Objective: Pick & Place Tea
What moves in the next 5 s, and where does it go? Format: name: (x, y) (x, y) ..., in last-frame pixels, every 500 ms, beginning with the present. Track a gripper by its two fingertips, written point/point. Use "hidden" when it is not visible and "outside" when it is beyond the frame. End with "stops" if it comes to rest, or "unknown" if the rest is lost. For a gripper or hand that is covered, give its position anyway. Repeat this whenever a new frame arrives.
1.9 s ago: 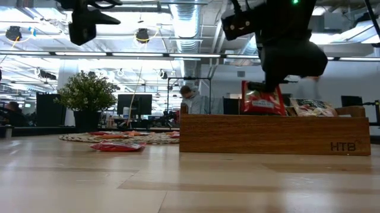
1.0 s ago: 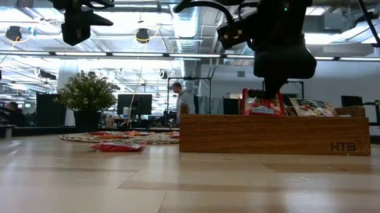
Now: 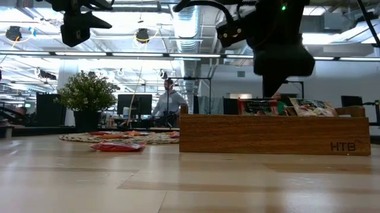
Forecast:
robot's left gripper: (112, 25)/(113, 9) (113, 24)/(114, 8) (115, 26)/(116, 11) (116, 28)/(118, 13) (117, 29)/(120, 15) stops
robot's right gripper: (268, 95)/(268, 91) (242, 42)/(243, 41) (234, 56)/(234, 57) (239, 74)/(239, 78) (246, 106)/(245, 108) (235, 112)/(234, 115) (238, 123)/(238, 126) (233, 122)/(234, 125) (241, 134)/(243, 137) (242, 139)/(244, 140) (248, 150)/(248, 148)

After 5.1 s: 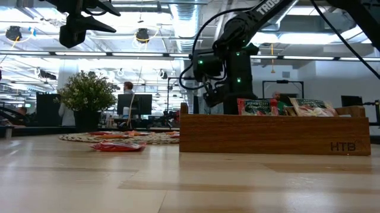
robot's right gripper: (245, 146)/(245, 144) (246, 142)/(247, 140) (246, 141)/(247, 141) (247, 141)/(247, 141) (255, 141)/(255, 139) (254, 142)/(254, 140) (251, 143)/(252, 143) (255, 146)/(256, 146) (257, 146)/(257, 146) (258, 144)/(258, 144) (250, 121)/(250, 121)

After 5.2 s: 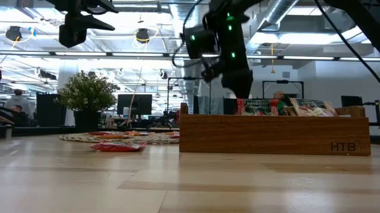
red tea packet: (247, 112) (248, 86) (249, 59) (258, 62) (265, 86) (258, 100) (258, 110) (258, 111) (257, 123) stops
robot's left gripper: (116, 28)/(119, 12) (115, 26)/(117, 10) (114, 25)/(116, 9) (114, 24)/(115, 8) (114, 24)/(115, 8) (114, 24)/(115, 8) (114, 24)/(114, 8) (114, 24)/(114, 8) (114, 24)/(114, 8) (113, 24)/(114, 7) (113, 22)/(112, 5)
robot's right gripper: (244, 110)/(244, 110) (235, 68)/(235, 68) (246, 44)/(246, 44) (256, 53)/(256, 53) (254, 67)/(254, 67) (250, 83)/(250, 83) (252, 91)/(252, 91) (252, 92)/(252, 92) (253, 97)/(251, 94) (254, 78)/(251, 73) (257, 24)/(256, 24)

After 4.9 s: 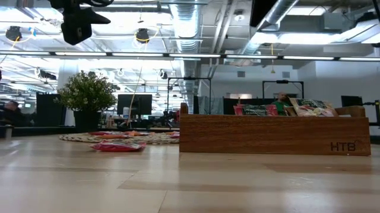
red tea packet: (118, 146) (118, 146) (118, 146) (118, 146) (118, 146) (118, 146) (118, 146) (118, 145) (119, 142) (133, 131) (158, 105)
robot's left gripper: (111, 20)/(110, 3) (125, 55)/(126, 39) (137, 104)/(138, 99) (132, 125)/(130, 124) (137, 126)/(138, 125) (137, 127)/(137, 126) (129, 137)/(128, 136) (116, 150)/(115, 150) (115, 151)/(115, 151) (132, 137)/(132, 137) (151, 83)/(151, 83)
robot's right gripper: (254, 28)/(253, 28) (290, 42)/(290, 42) (302, 52)/(302, 54) stops

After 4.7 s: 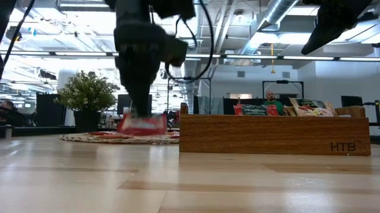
red tea packet: (142, 124) (168, 92) (194, 60) (220, 28) (224, 26) (229, 24) (230, 26) (230, 27) (229, 29) (234, 30) (249, 39)
robot's left gripper: (143, 116)/(143, 116) (170, 64)/(170, 64) (206, 30)/(206, 30) (212, 22)/(212, 22) (209, 24)/(209, 24) (218, 17)/(218, 17) (221, 15)/(221, 15) (221, 16)/(221, 16) (216, 20)/(217, 19) (176, 39)/(178, 41) (130, 47)/(133, 49)
robot's right gripper: (303, 53)/(303, 54) (303, 53)/(303, 54) (276, 13)/(275, 18) (245, 5)/(241, 24) outside/(226, 19) (226, 6)/(224, 28) (223, 16)/(222, 28) (223, 21)/(223, 22) (223, 23)/(223, 23) (226, 29)/(226, 29) (243, 17)/(243, 17)

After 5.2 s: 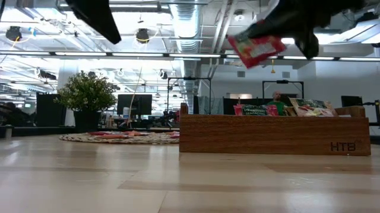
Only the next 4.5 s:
red tea packet: (256, 45) (255, 79) (254, 99) (255, 102) (258, 109) (261, 116) (263, 119) (265, 115) stops
robot's left gripper: (119, 44)/(121, 43) (108, 47)/(108, 43) (107, 48)/(107, 44) (107, 48)/(107, 44) (107, 48)/(107, 44) (109, 46)/(109, 42) (109, 46)/(109, 42) (111, 45)/(112, 39) (114, 46)/(115, 42) (119, 53)/(123, 49)
robot's right gripper: (250, 35)/(250, 35) (247, 88)/(247, 88) (248, 94)/(248, 94) (246, 93)/(249, 96) (242, 74)/(247, 79) (235, 94)/(235, 95) (243, 107)/(243, 107) (240, 110)/(240, 110) (207, 76)/(207, 76) (201, 78)/(202, 80)

